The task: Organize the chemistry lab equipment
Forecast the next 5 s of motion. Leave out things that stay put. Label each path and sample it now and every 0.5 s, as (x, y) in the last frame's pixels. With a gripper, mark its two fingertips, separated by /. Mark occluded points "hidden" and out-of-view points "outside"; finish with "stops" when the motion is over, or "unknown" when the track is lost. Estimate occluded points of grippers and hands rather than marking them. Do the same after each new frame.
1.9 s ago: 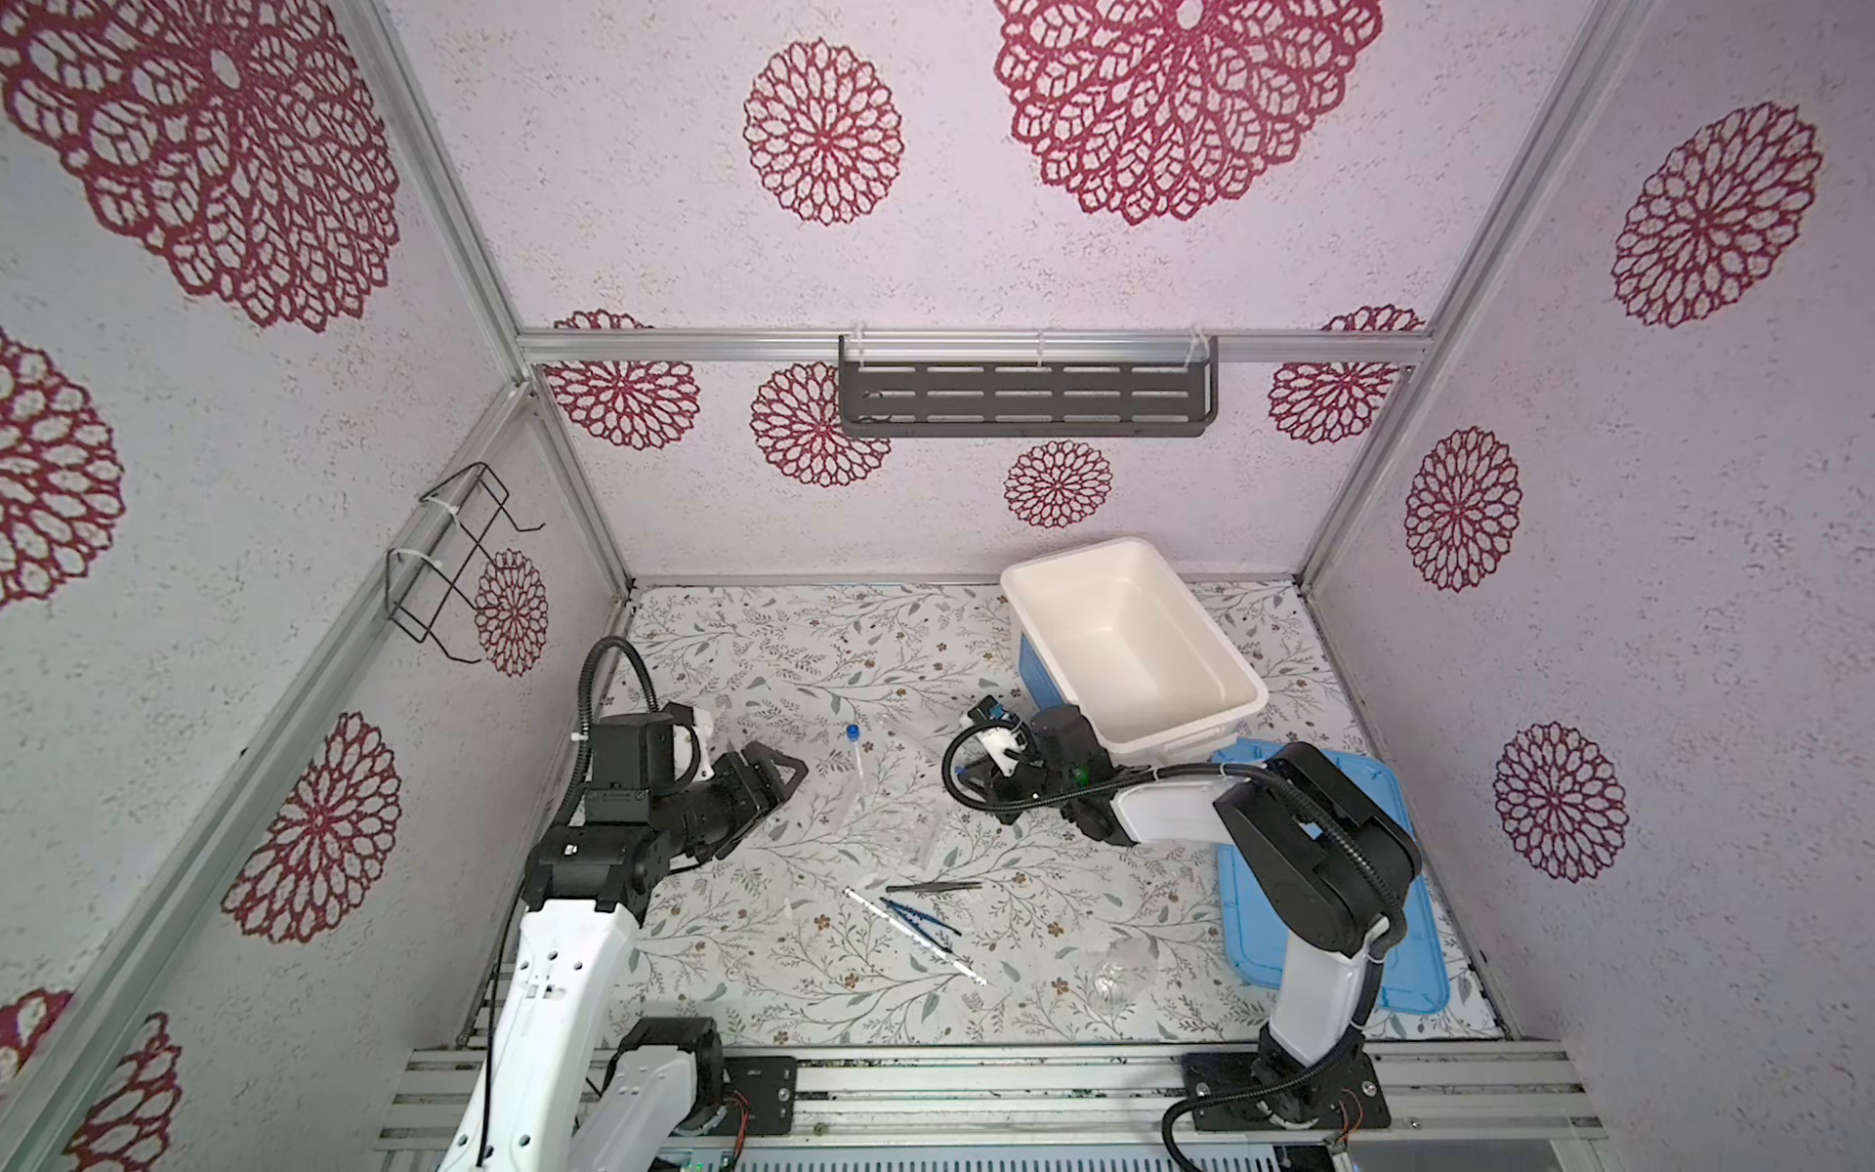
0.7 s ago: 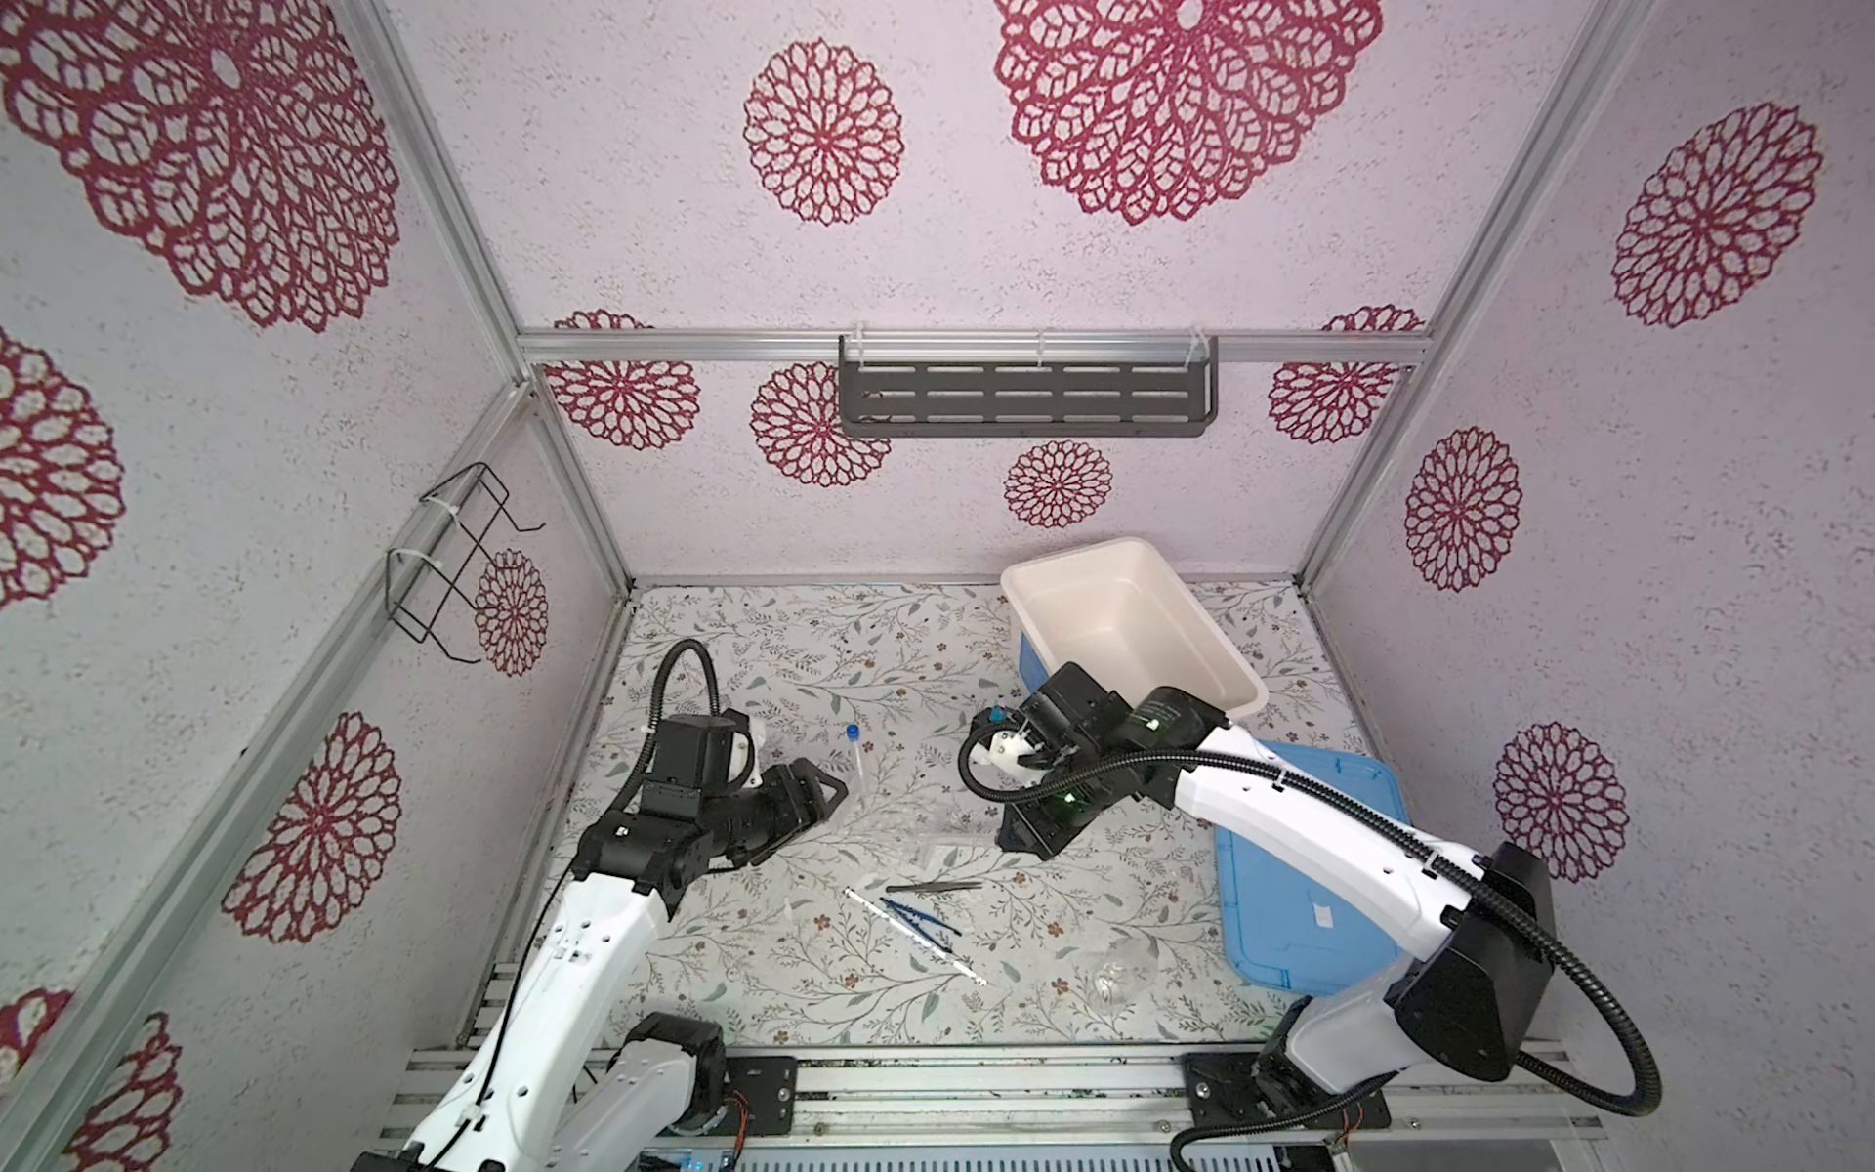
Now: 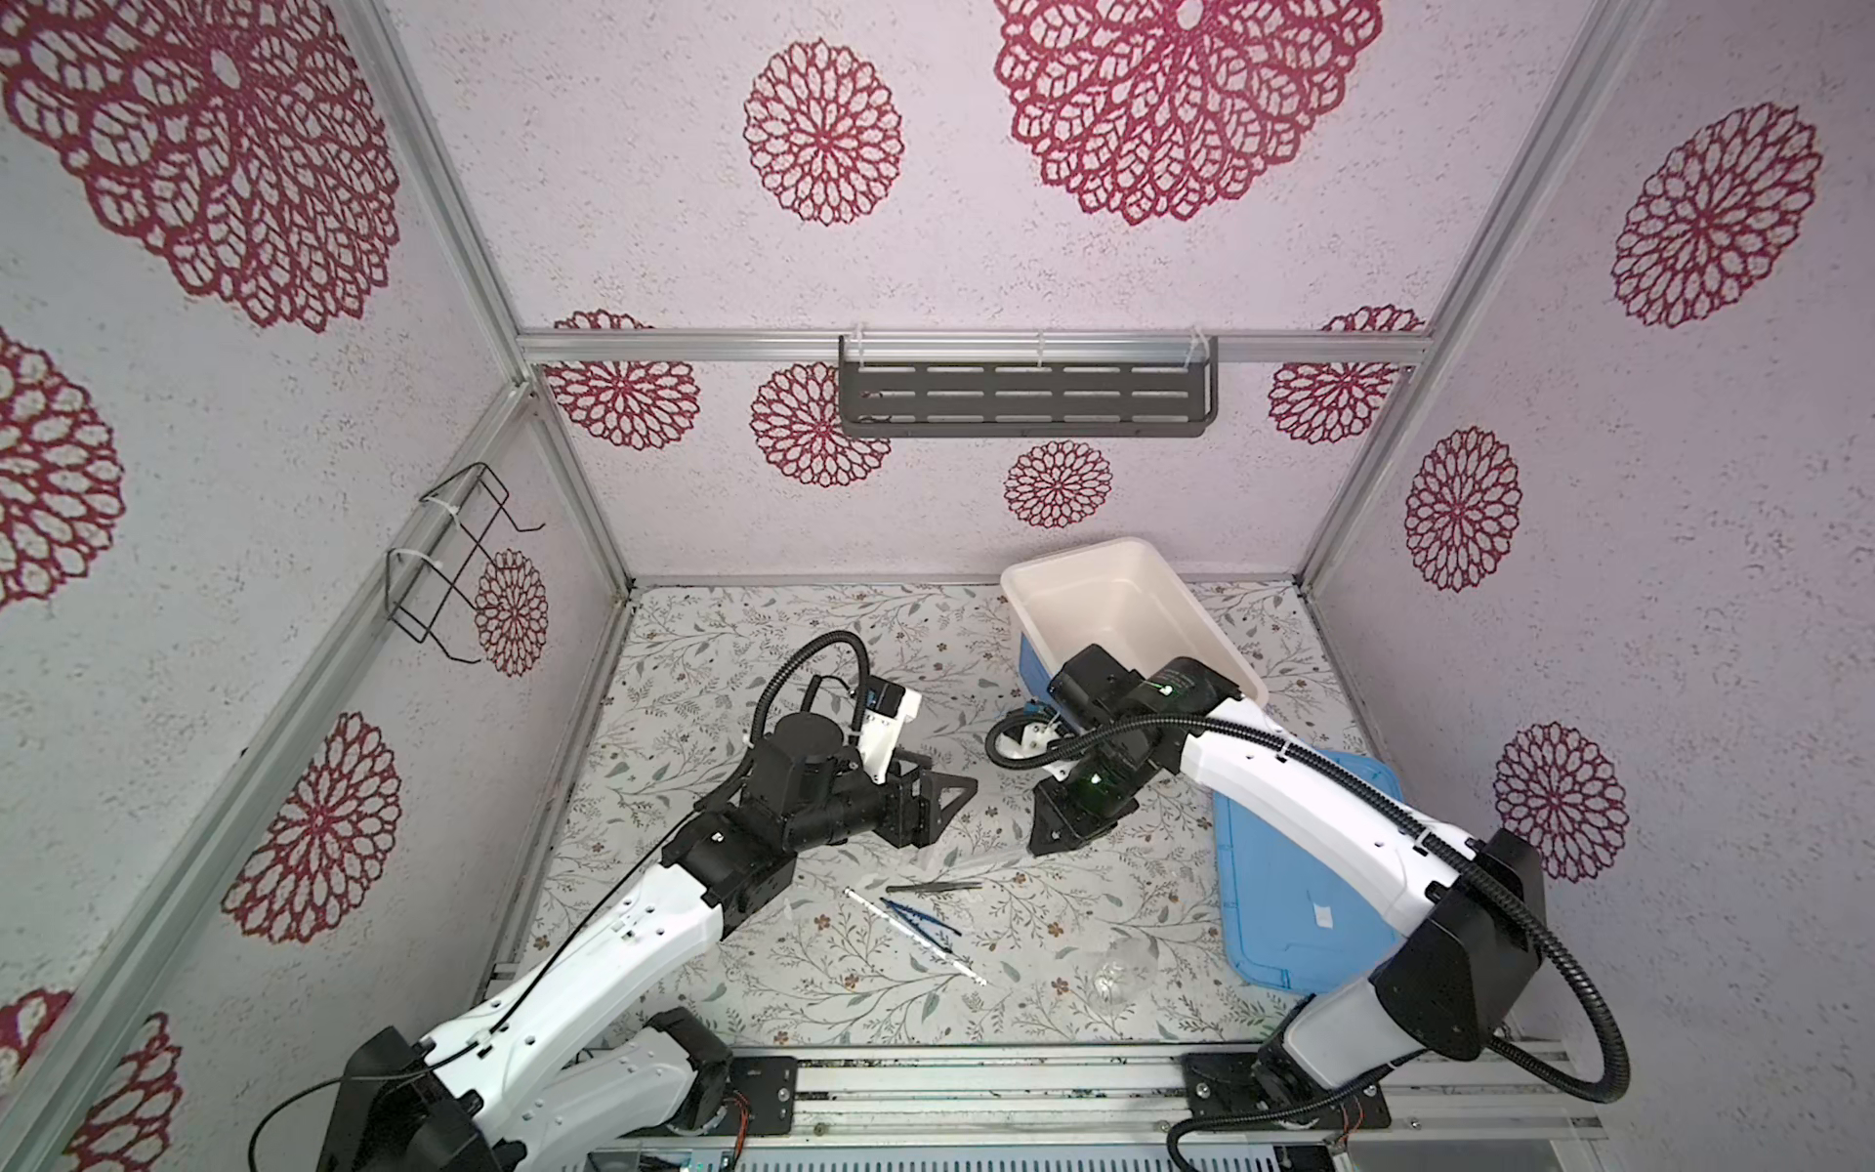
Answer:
blue-capped test tube: (1028, 853) (1046, 849) (1051, 847) (1052, 846) (1052, 845) (1051, 843) (1049, 839) (971, 785) (915, 746) (900, 736) (885, 742)
robot's left gripper: (933, 763)/(976, 787) (1016, 796)/(1039, 859) (1045, 814)/(1061, 874) (1067, 830)/(1074, 858) (1066, 827)/(1075, 860) (1069, 839)/(1072, 853) (1063, 838)/(1068, 854) (987, 757)/(996, 769) (914, 708)/(926, 716) (899, 701)/(911, 707) (878, 711)/(891, 716)
robot's right gripper: (1034, 850)/(1042, 846) (1054, 849)/(1063, 846) (1060, 846)/(1068, 844) (1060, 851)/(1069, 849) (1060, 849)/(1069, 848) (1059, 846)/(1068, 844) (1047, 846)/(1072, 839) (1046, 821)/(1070, 806) (1043, 874)/(1075, 853) (1046, 907)/(1090, 882) (1045, 903)/(1088, 879)

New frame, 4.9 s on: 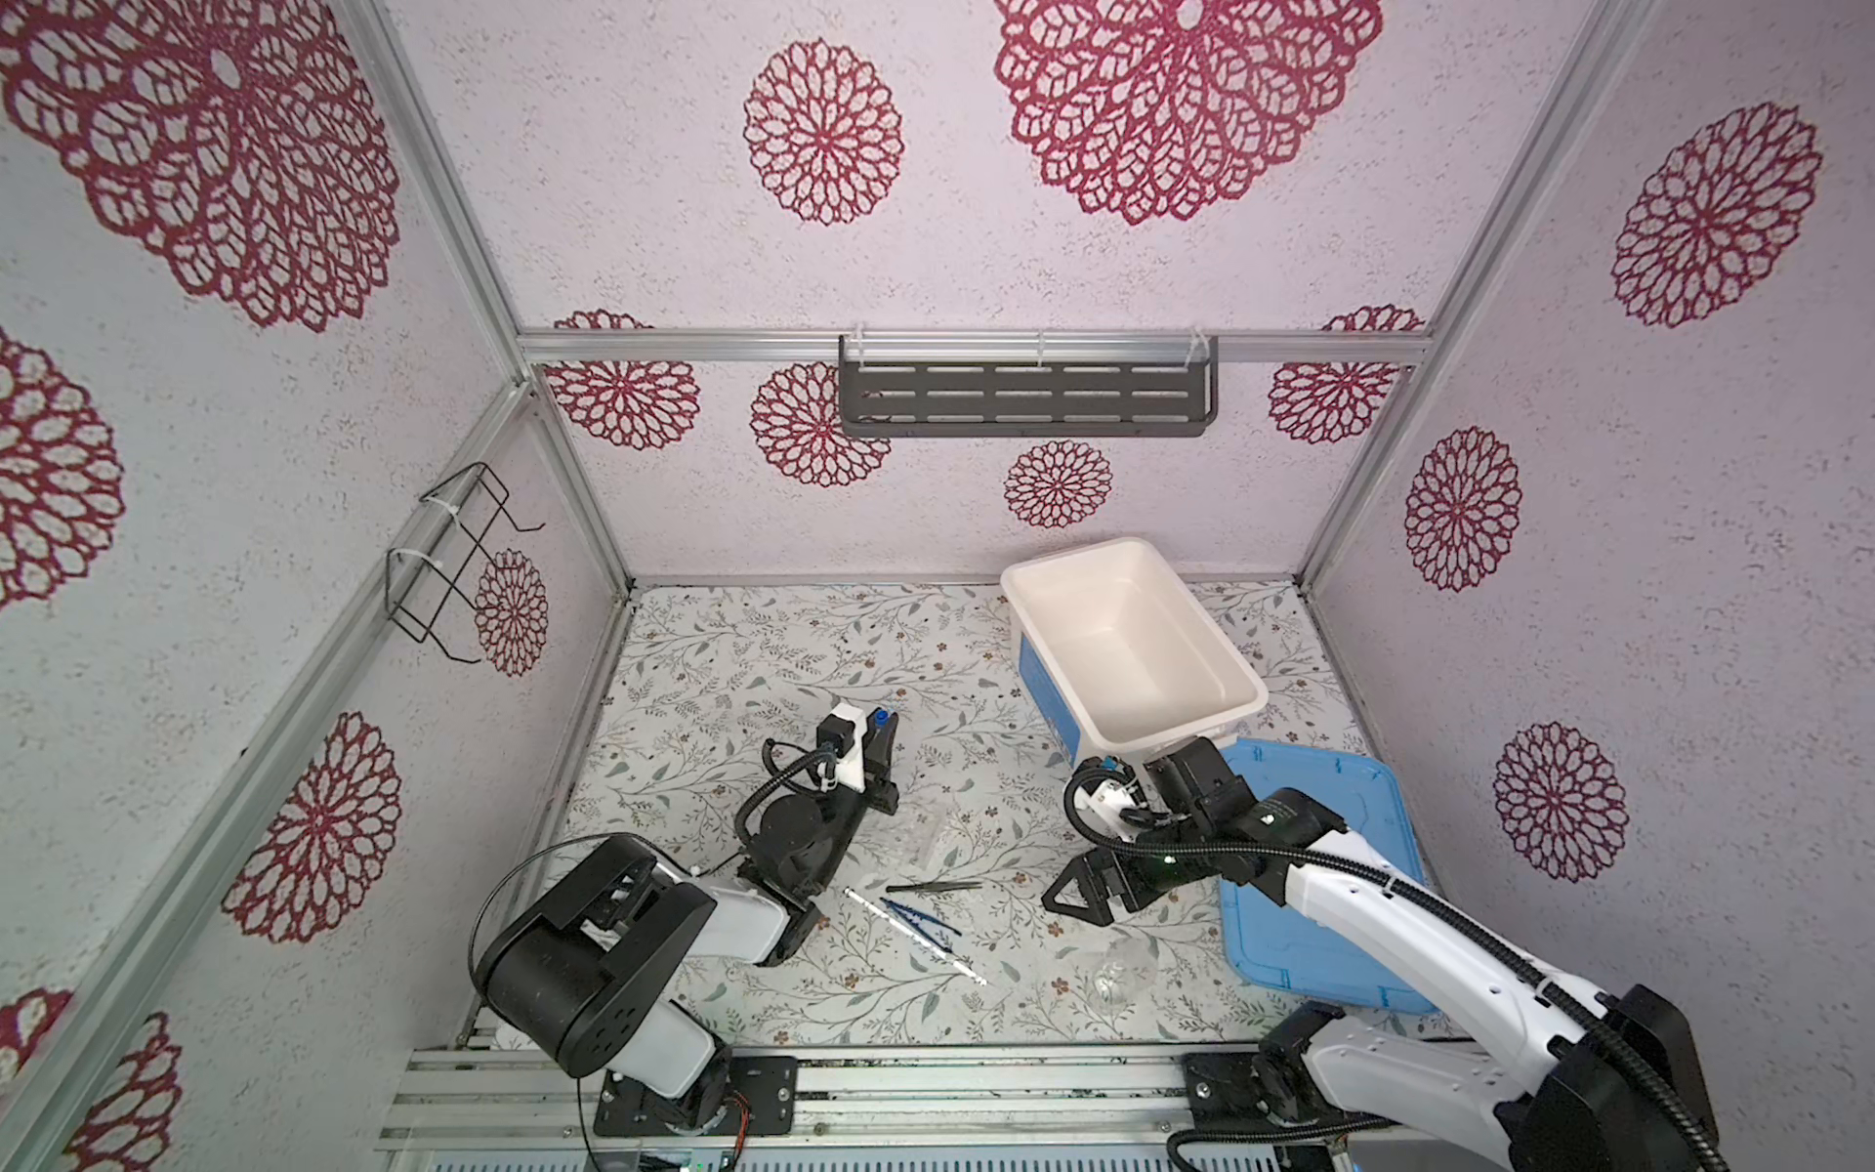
robot's left gripper: (879, 711)/(892, 716) (885, 716)/(898, 720) (887, 714)/(900, 718) (885, 713)/(898, 717) (883, 717)/(896, 721) (879, 718)/(892, 722) (877, 720)/(896, 726) (877, 717)/(902, 726) (866, 645)/(918, 668) (723, 681)/(808, 678) (677, 778)/(747, 736)
robot's right gripper: (1045, 904)/(1089, 879) (1043, 901)/(1087, 878) (1041, 902)/(1084, 880) (1041, 907)/(1085, 888) (1045, 901)/(1091, 882) (1046, 899)/(1093, 879) (1088, 842)/(1158, 840) (1105, 796)/(1171, 809) (1092, 789)/(1156, 788) (965, 896)/(1011, 825) (921, 875)/(951, 810)

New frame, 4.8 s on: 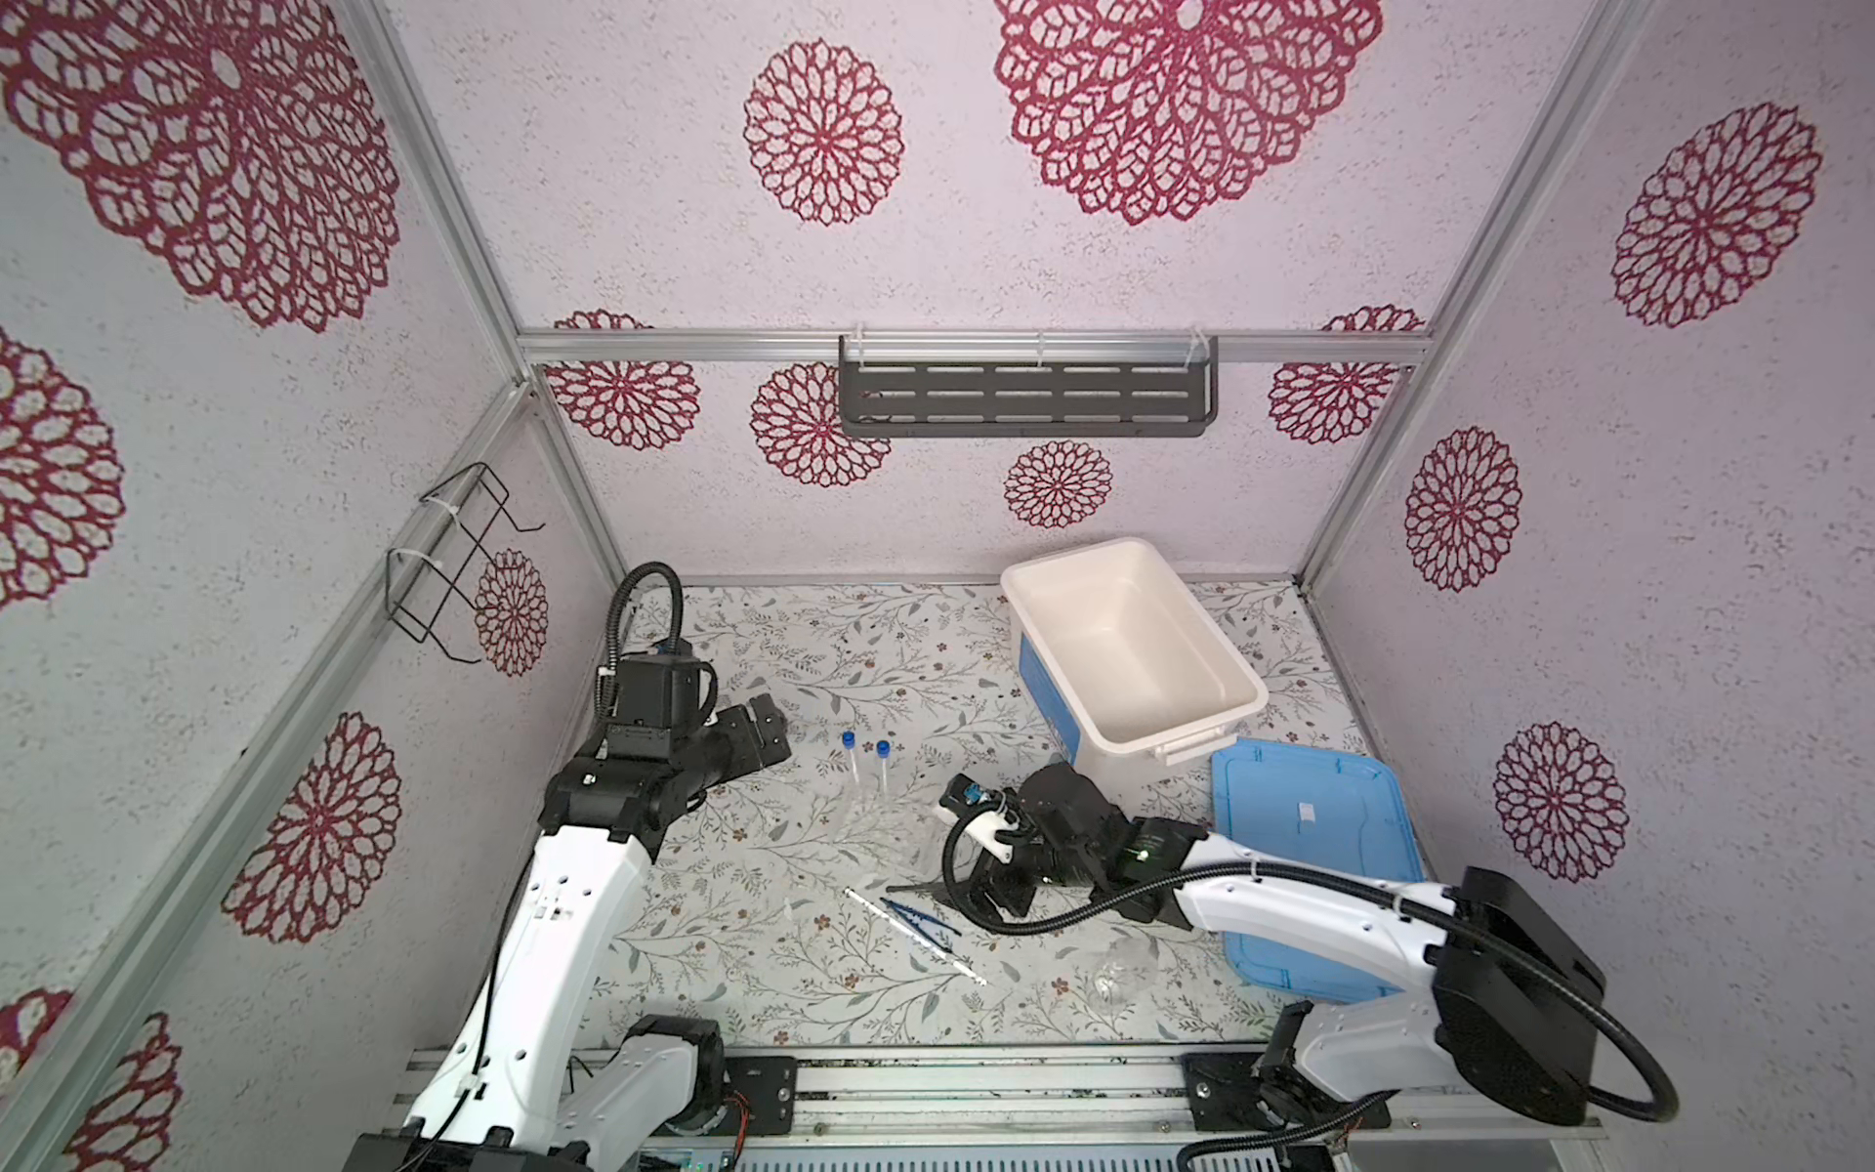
blue-capped test tube: (853, 762) (851, 762) (850, 762) (846, 755) (837, 747) (818, 717) (784, 670) (763, 649) stops
blue-capped test tube: (885, 774) (884, 772) (882, 771) (876, 764) (869, 755) (849, 727) (811, 682) (787, 661) stops
clear test tube rack: (885, 782) (884, 782) (882, 782) (876, 776) (869, 767) (849, 739) (812, 695) (789, 676) stops
robot's left gripper: (705, 748)/(780, 720) (679, 802)/(744, 755) (686, 806)/(749, 759) (670, 775)/(736, 727) (666, 776)/(733, 729) (662, 775)/(730, 729) (635, 788)/(708, 739) (643, 798)/(714, 749) (650, 811)/(720, 762) (716, 833)/(777, 786) (795, 816)/(868, 787)
robot's right gripper: (936, 898)/(967, 828) (919, 872)/(944, 808) (928, 867)/(950, 804) (912, 859)/(931, 803) (909, 855)/(925, 805) (875, 815)/(895, 771) (815, 763)/(842, 724) (795, 747)/(829, 709) (808, 767)/(846, 722) (851, 738)/(896, 687) (1011, 689)/(1075, 649)

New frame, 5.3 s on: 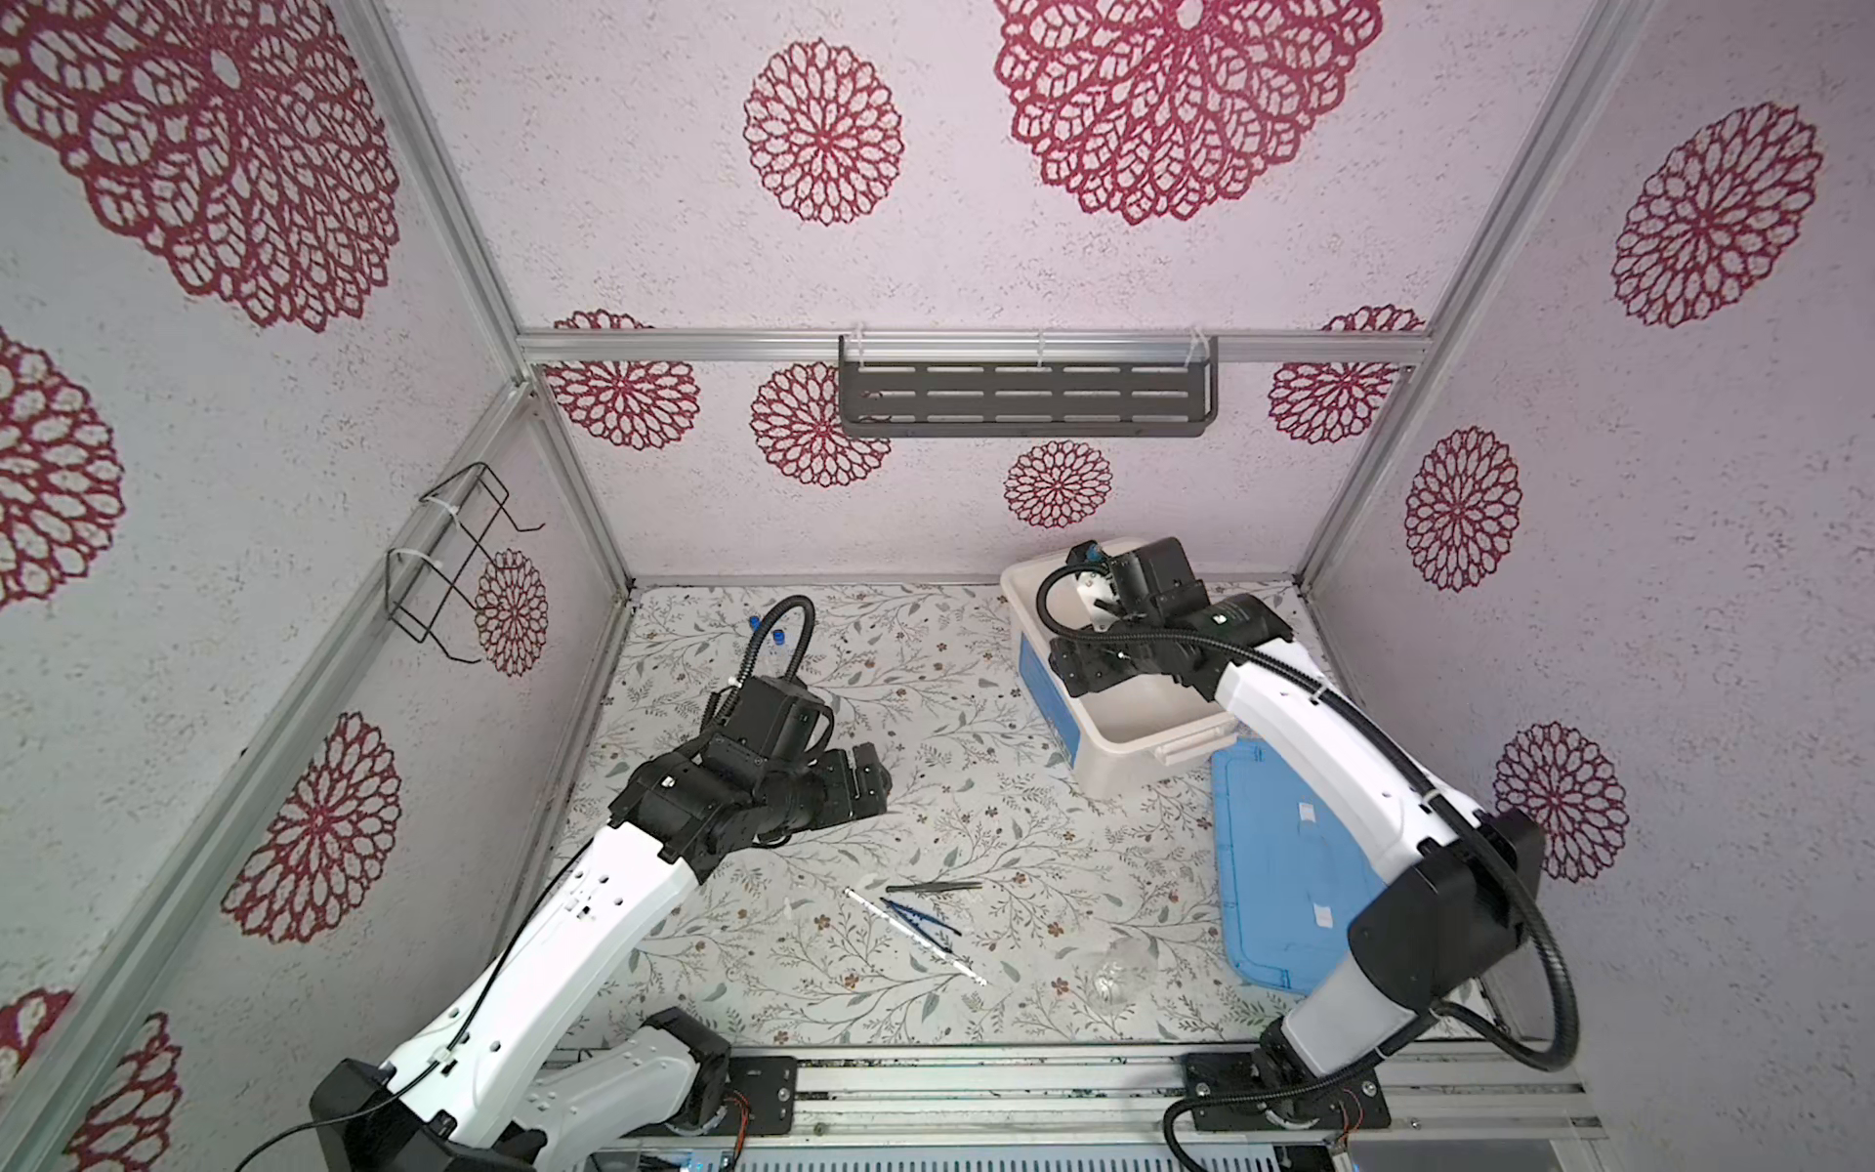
white plastic bin with blue label: (1131, 662) (1131, 662) (1128, 665) (1088, 677) (1060, 682) (1025, 684) (995, 686) stops
robot's left gripper: (812, 802)/(888, 782) (784, 771)/(868, 766) (800, 773)/(882, 775) (788, 781)/(867, 774) (792, 779)/(870, 769) (792, 779)/(870, 767) (779, 785)/(858, 770) (791, 786)/(867, 768) (798, 790)/(872, 771) (801, 779)/(874, 759) (781, 759)/(856, 740)
robot's right gripper: (1050, 665)/(1107, 640) (1022, 665)/(1052, 654) (1026, 670)/(1044, 661) (996, 702)/(1008, 687) (1002, 718)/(1010, 702) (997, 727)/(1001, 710) (980, 746)/(980, 728) (982, 753)/(979, 734) (996, 766)/(989, 739) (986, 778)/(981, 729) (1036, 865)/(1066, 823)

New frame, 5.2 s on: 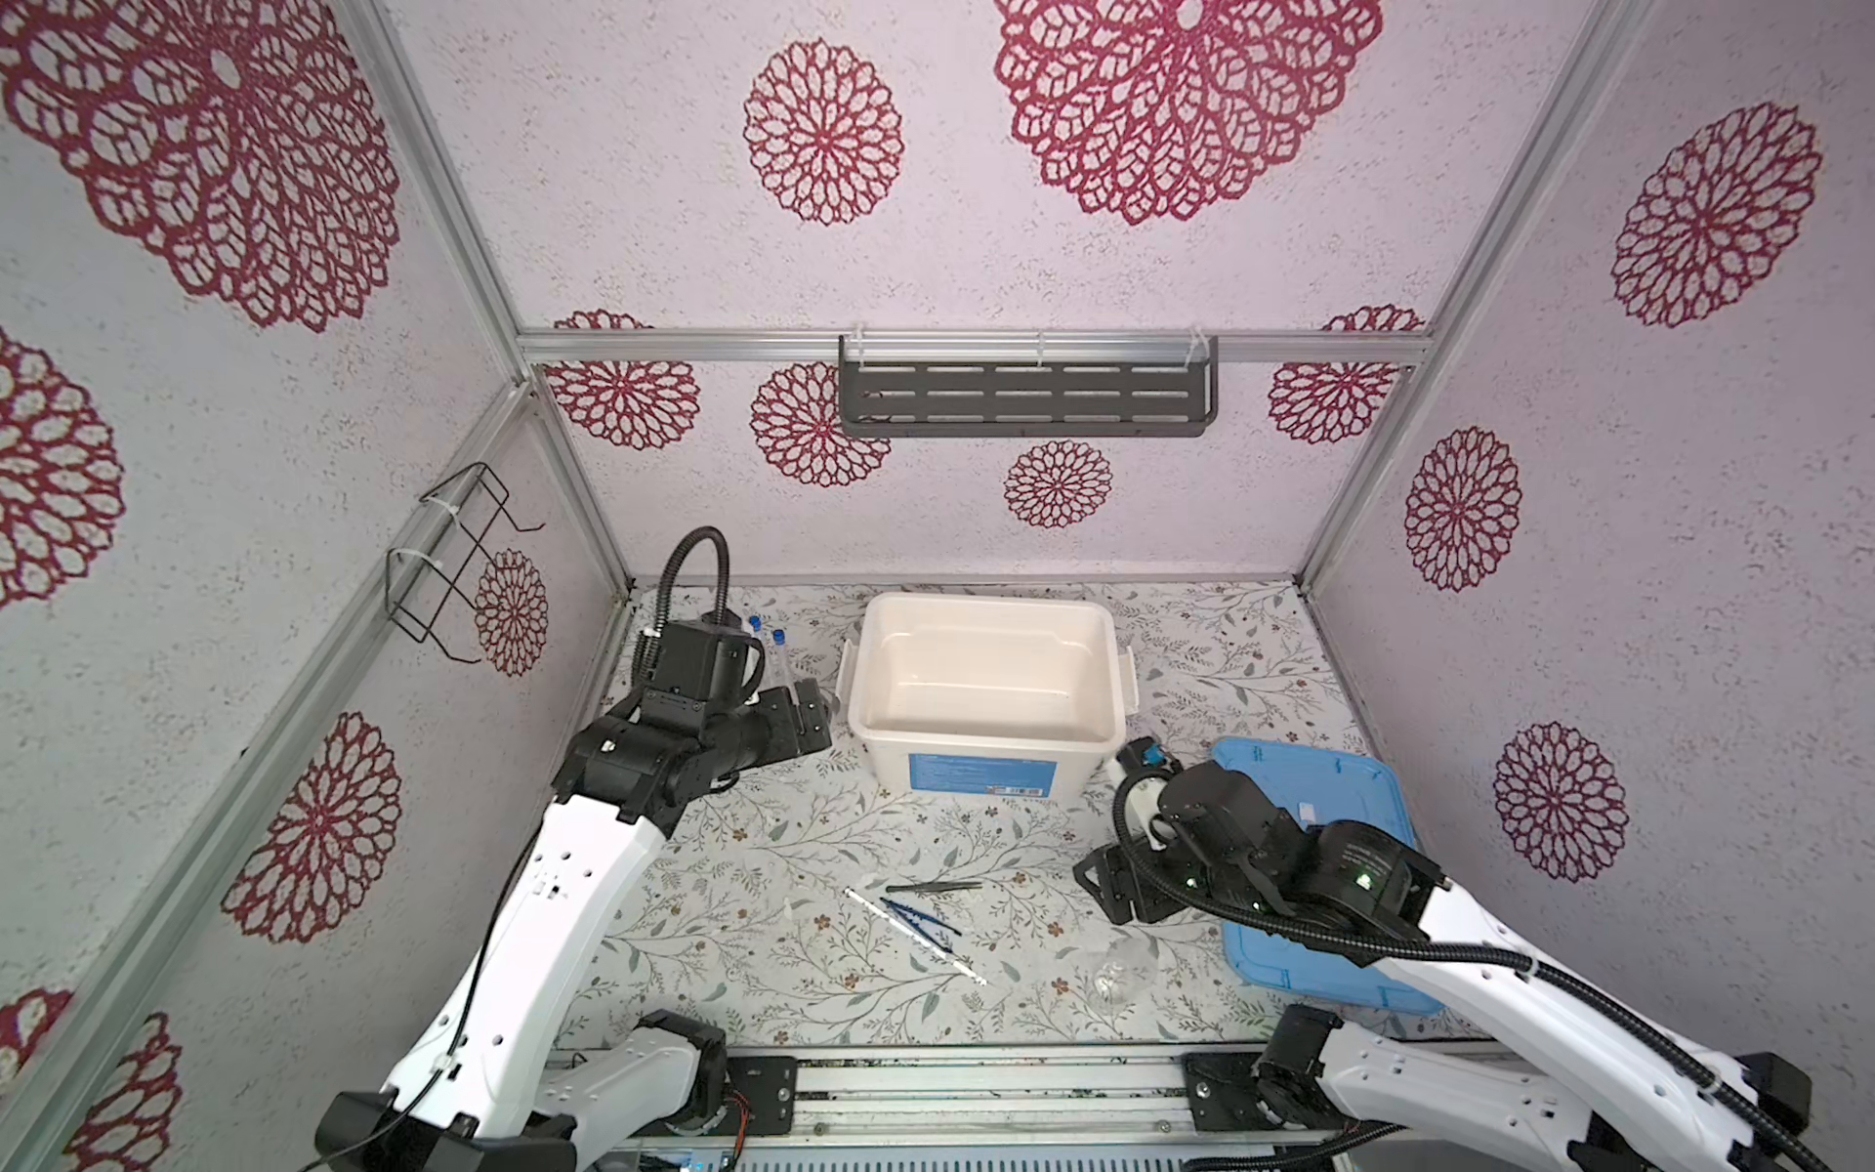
clear glass flask: (1116, 973) (1116, 973) (1116, 973) (1116, 973) (1101, 963) (1038, 876) (1014, 744) (1040, 691) hidden hidden hidden
robot's left gripper: (748, 730)/(827, 709) (719, 714)/(803, 693) (703, 728)/(788, 708) (715, 729)/(799, 710) (717, 728)/(800, 709) (734, 714)/(814, 691) (775, 694)/(839, 650) (821, 751)/(883, 711) (787, 763)/(851, 731) (751, 781)/(816, 752) (734, 777)/(805, 752)
robot's right gripper: (1076, 873)/(1137, 850) (1149, 906)/(1209, 939) (1101, 918)/(1148, 930) (1119, 997)/(1150, 1004) (1107, 991)/(1111, 992) (1019, 892)/(1023, 892) (1042, 725)/(1045, 725) (1054, 712)/(1058, 711) (1068, 738)/(1072, 737) (1071, 741)/(1083, 736) (1052, 681)/(1084, 670)

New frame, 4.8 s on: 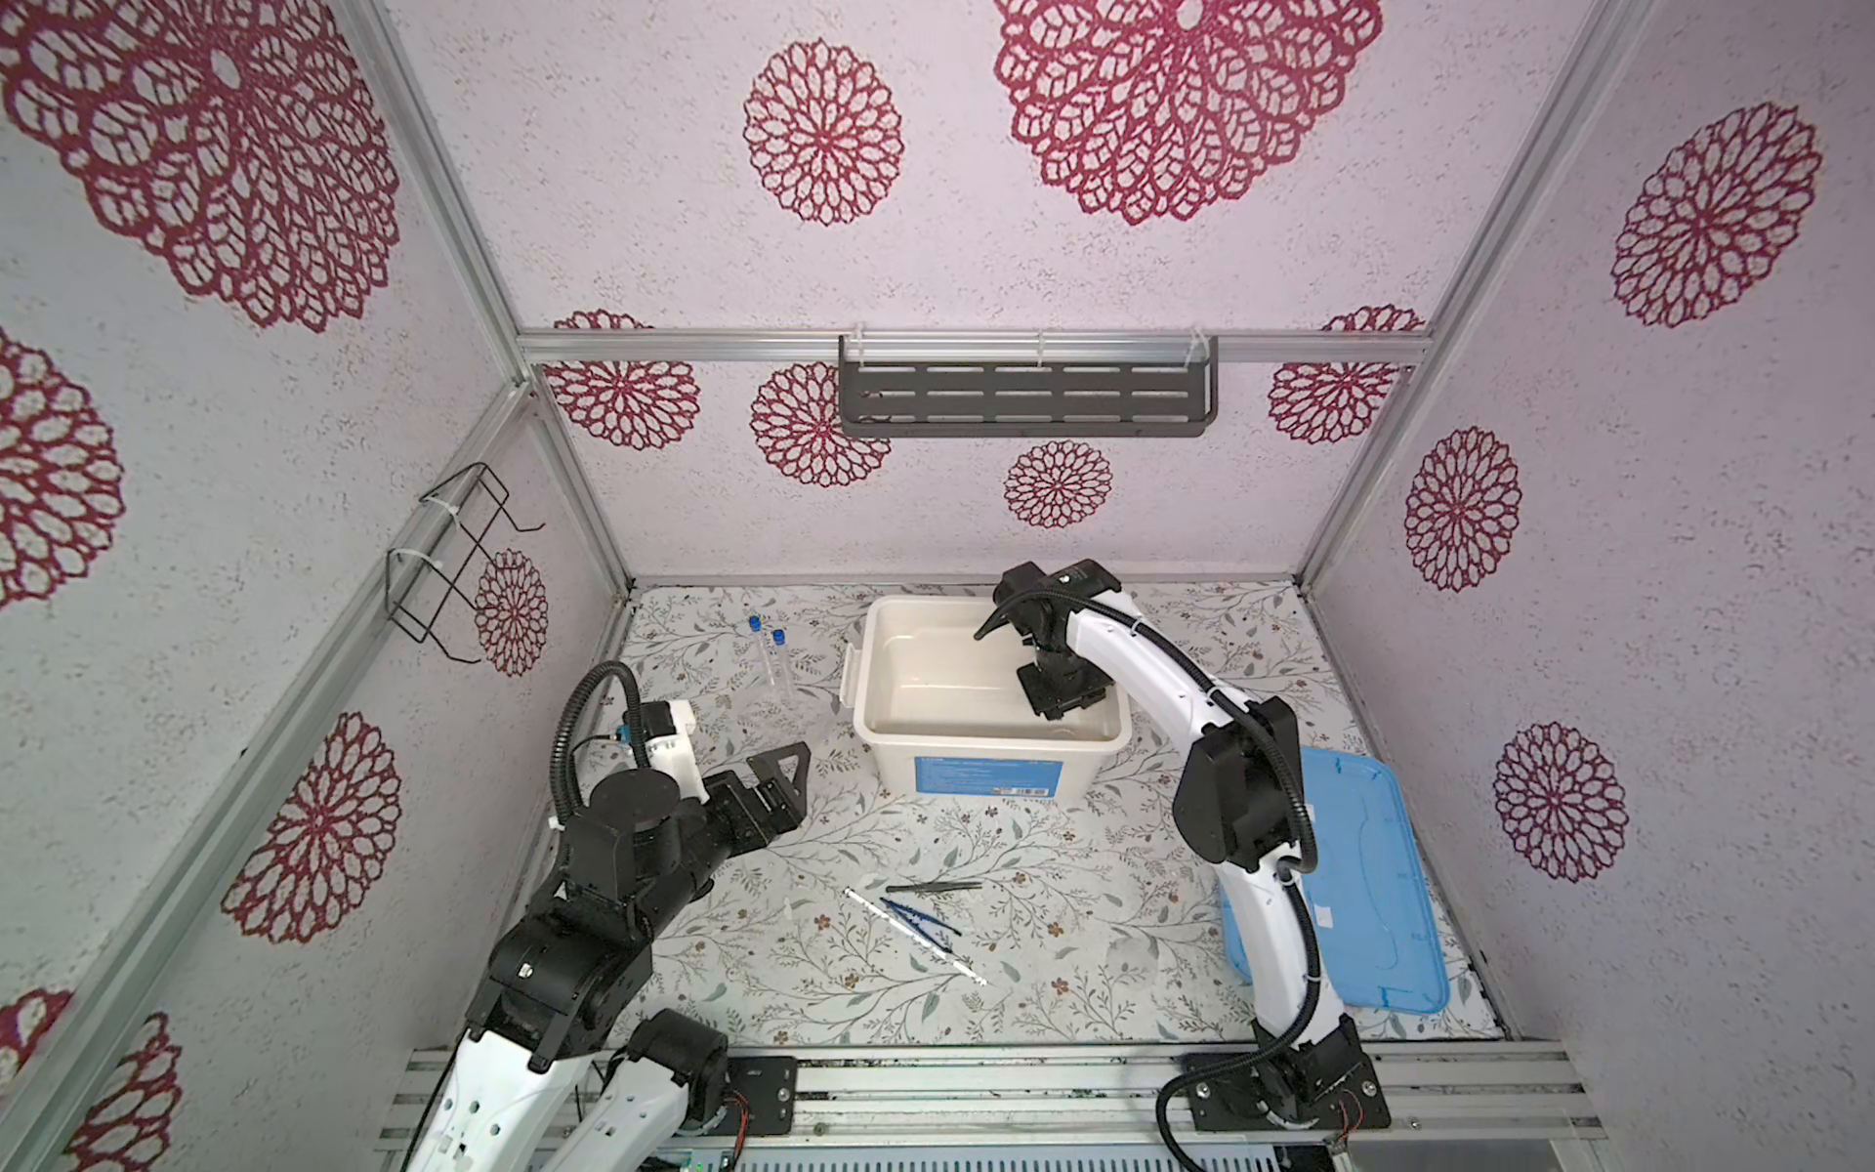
robot's left gripper: (738, 775)/(807, 748) (726, 784)/(800, 763) (703, 812)/(786, 790) (708, 818)/(790, 798) (717, 821)/(798, 800) (721, 818)/(801, 795) (721, 814)/(800, 789) (716, 819)/(794, 790) (704, 833)/(783, 801) stops
robot's right gripper: (1058, 713)/(1082, 704) (1067, 652)/(1101, 643) (1155, 821)/(1195, 814) (1141, 929)/(1181, 928) (1127, 952)/(1138, 951) (1061, 849)/(1070, 849) (1011, 672)/(1020, 671) (1048, 679)/(1055, 676) (1063, 670)/(1070, 668) (1053, 667)/(1060, 665) (1045, 665)/(1053, 663)

